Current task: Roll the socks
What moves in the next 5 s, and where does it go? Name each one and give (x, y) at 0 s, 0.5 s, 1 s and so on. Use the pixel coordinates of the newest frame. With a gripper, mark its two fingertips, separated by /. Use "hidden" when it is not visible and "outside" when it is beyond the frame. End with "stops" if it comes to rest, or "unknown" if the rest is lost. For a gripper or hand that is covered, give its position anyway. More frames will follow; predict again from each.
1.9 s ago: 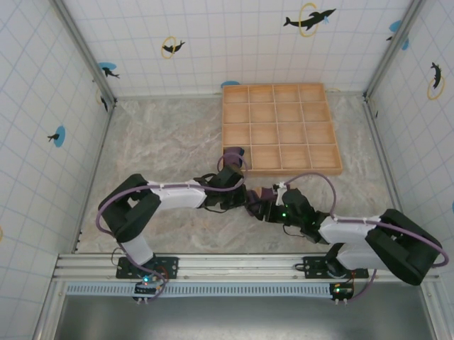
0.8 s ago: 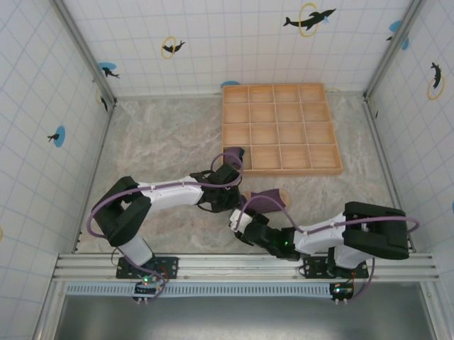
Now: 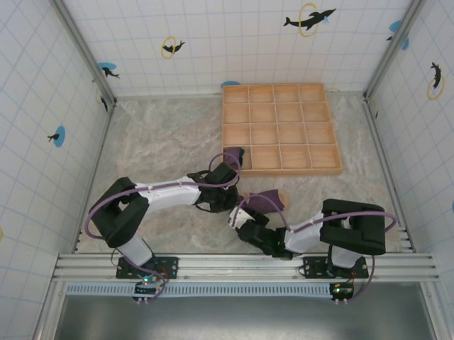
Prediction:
purple sock with tan toe: (263, 203) (262, 201) (268, 203) (272, 204) (276, 205) (280, 205) (282, 205) (278, 202) (272, 202) (269, 204) (267, 204)
robot's left gripper: (235, 206)/(236, 206) (226, 209)/(241, 203) (230, 201)/(245, 194) (237, 204)/(250, 199) (247, 205)/(257, 202) (255, 207)/(265, 204) (264, 205)/(270, 203) (267, 201)/(268, 201) (252, 200)/(253, 200) (249, 202)/(250, 201) (249, 203)/(250, 203)
robot's right gripper: (238, 217)/(245, 208) (242, 211)/(244, 210) (251, 212)/(253, 211) (259, 211)/(260, 211) (266, 209)/(268, 210) (269, 211)/(270, 212) (271, 211)/(272, 212) (267, 208)/(276, 213) (266, 200)/(280, 201) (285, 207)/(298, 209) (283, 205)/(284, 205)

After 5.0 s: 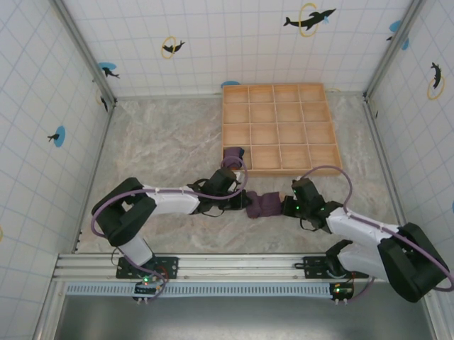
purple sock with tan toe: (267, 204) (252, 198) (249, 199) (250, 200) (250, 199) (250, 199) (251, 197) (252, 196) (255, 196) (257, 196) (259, 196)
robot's left gripper: (249, 203)/(250, 203) (237, 206)/(238, 205) (234, 207)/(235, 206) (233, 207)/(234, 207) (233, 208)/(234, 208) (232, 209)/(233, 208) (232, 208)/(233, 208) (224, 207)/(237, 201) (229, 204)/(242, 198) (235, 206)/(247, 202) (245, 201)/(247, 200)
robot's right gripper: (283, 205)/(284, 205) (266, 187)/(267, 187) (250, 188)/(263, 185) (241, 215)/(256, 199) (237, 223)/(248, 206) (237, 220)/(246, 207) (241, 215)/(242, 213) (248, 210)/(249, 209) (253, 210)/(255, 209) stops

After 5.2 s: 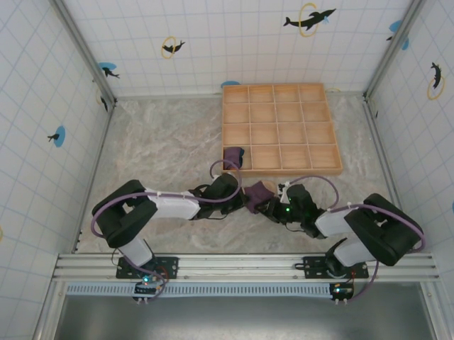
purple sock with tan toe: (259, 195) (251, 196) (250, 197) (248, 197) (248, 197) (249, 197) (250, 196) (250, 194) (249, 192) (250, 191) (246, 194)
robot's left gripper: (246, 200)/(247, 199) (237, 201)/(238, 200) (234, 204)/(235, 203) (234, 205)/(235, 204) (233, 204)/(235, 204) (223, 202)/(244, 193) (226, 199)/(244, 192) (233, 200)/(247, 195) (239, 198)/(249, 195) (246, 194)/(249, 193) (239, 199)/(242, 197)
robot's right gripper: (255, 207)/(259, 209) (247, 206)/(261, 204) (241, 224)/(253, 208) (237, 218)/(247, 203) (239, 212)/(242, 208) (244, 206)/(247, 204) (250, 202)/(252, 201) (252, 200)/(254, 200) (252, 198)/(253, 199) (252, 199)/(259, 201) (246, 207)/(262, 199)

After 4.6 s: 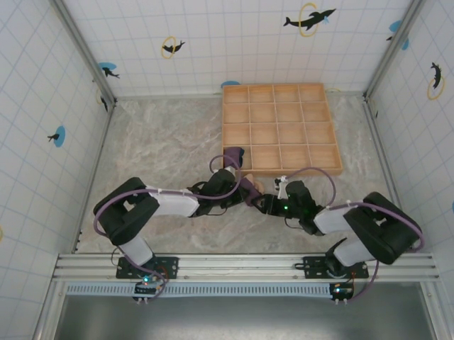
purple sock with tan toe: (250, 191) (245, 195) (242, 197) (242, 196) (244, 194) (249, 192) (251, 193) (250, 193) (251, 193) (252, 193) (254, 194)
robot's left gripper: (245, 194)/(248, 193) (239, 199)/(241, 198) (239, 203)/(241, 202) (239, 203)/(241, 202) (231, 203)/(244, 197) (234, 197)/(248, 191) (236, 200)/(249, 195) (240, 196)/(250, 191) (244, 196)/(254, 191) (250, 193)/(252, 191) (253, 193)/(255, 192)
robot's right gripper: (252, 201)/(261, 203) (244, 210)/(260, 199) (239, 216)/(249, 201) (240, 213)/(248, 202) (243, 206)/(246, 203) (252, 200)/(254, 199) (253, 200)/(255, 200) (253, 201)/(255, 200) (253, 201)/(255, 201) (252, 202)/(255, 201) (253, 206)/(268, 205)

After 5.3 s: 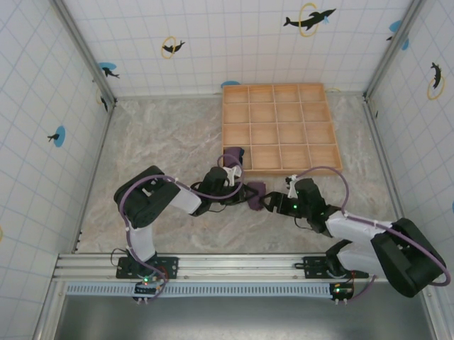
purple sock with tan toe: (256, 195) (258, 196) (259, 194) (264, 179) (263, 173) (262, 164) (261, 160) (261, 159) (260, 155) stops
robot's left gripper: (255, 194)/(257, 194) (256, 195)/(258, 194) (259, 195)/(260, 194) (263, 177)/(264, 176) (262, 171)/(263, 170) (261, 159)/(262, 158) (262, 158)/(262, 157) (260, 157)/(261, 156) (250, 156)/(258, 153) (219, 149)/(232, 144) (207, 167)/(222, 161)
robot's right gripper: (260, 199)/(275, 203) (255, 193)/(268, 198) (253, 194)/(266, 198) (258, 182)/(271, 186) (259, 174)/(268, 176) (260, 166)/(265, 168) (258, 157)/(261, 160) (260, 156)/(261, 158) (259, 153)/(261, 154) stops

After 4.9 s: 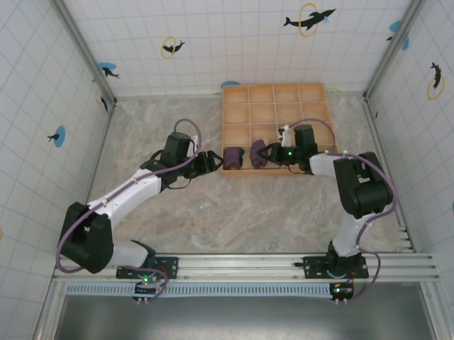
robot's left gripper: (208, 167)/(223, 161) (207, 167)/(222, 162) (207, 168)/(221, 163) (207, 168)/(221, 163) (208, 168)/(221, 163) (203, 167)/(220, 161) (186, 154)/(208, 150) (146, 173)/(169, 169) (139, 184)/(162, 181) (129, 180)/(152, 173) (126, 180)/(149, 172)
robot's right gripper: (258, 152)/(261, 153) (258, 155)/(262, 156) (255, 156)/(259, 158) (254, 156)/(262, 159) (256, 155)/(271, 158) (255, 155)/(274, 154) (260, 139)/(283, 137) (290, 165)/(314, 164) (309, 177)/(334, 178) (314, 175)/(339, 177) (316, 173)/(341, 177)

